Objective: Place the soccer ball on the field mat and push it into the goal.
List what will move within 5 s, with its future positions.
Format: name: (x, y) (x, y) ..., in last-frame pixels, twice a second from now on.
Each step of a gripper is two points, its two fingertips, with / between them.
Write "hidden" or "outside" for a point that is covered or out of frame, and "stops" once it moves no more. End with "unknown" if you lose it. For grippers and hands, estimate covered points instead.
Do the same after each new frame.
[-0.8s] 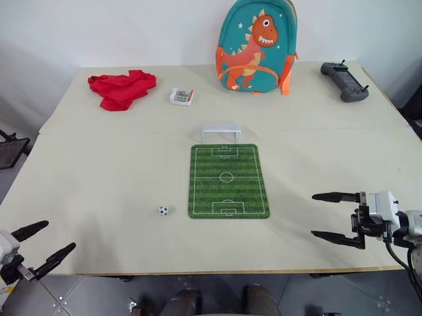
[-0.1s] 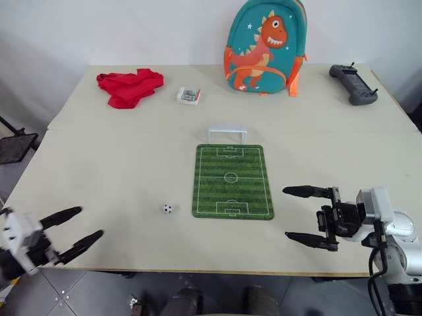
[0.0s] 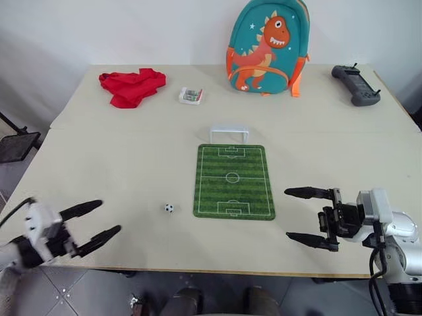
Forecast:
small soccer ball: (169, 208) (162, 211) (191, 193) (226, 184) (232, 203) (231, 208) (228, 209) (229, 209) (228, 209) (227, 191) (225, 167)
left gripper: (121, 227)/(102, 202) (173, 216)/(160, 192) (202, 198)/(195, 182) (239, 190)/(236, 179) (244, 209)/(242, 198) (249, 214)/(245, 198) (239, 207)/(235, 189) (226, 234)/(224, 225) (234, 228)/(232, 222) (209, 214)/(207, 209) (175, 200)/(173, 196)
right gripper: (286, 234)/(284, 192) (297, 230)/(300, 194) (303, 224)/(308, 189) (310, 219)/(315, 184) (306, 225)/(312, 191) (304, 225)/(310, 191) (300, 224)/(306, 189) (301, 231)/(306, 195) (308, 239)/(313, 204) (307, 227)/(317, 196) (304, 210)/(320, 184)

